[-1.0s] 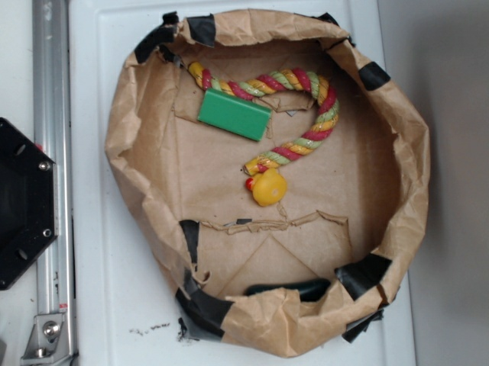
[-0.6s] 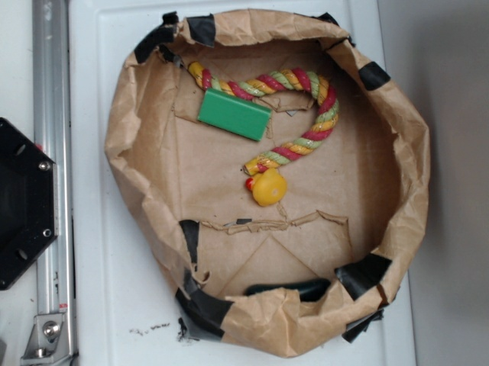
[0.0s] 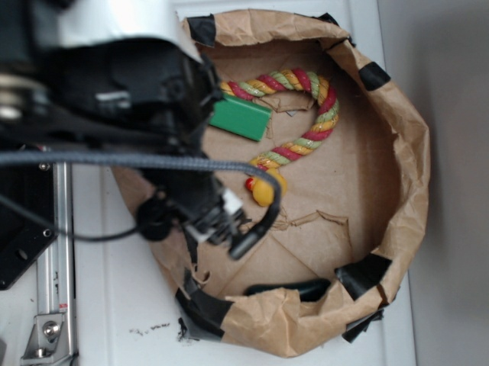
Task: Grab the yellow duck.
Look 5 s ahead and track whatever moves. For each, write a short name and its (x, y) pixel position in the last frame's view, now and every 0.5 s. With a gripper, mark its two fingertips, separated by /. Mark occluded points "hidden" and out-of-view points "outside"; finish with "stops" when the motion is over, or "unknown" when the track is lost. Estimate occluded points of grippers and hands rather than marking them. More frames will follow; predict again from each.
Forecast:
black robot gripper: (219, 210)/(180, 146) (268, 196)/(236, 141) (270, 197)/(238, 145) (277, 209)/(247, 158) (274, 194)/(244, 143) (275, 187)/(246, 138) (303, 213)/(274, 166) (300, 217)/(274, 175) (295, 210)/(277, 181) (300, 207)/(284, 179) (308, 191)/(291, 163)

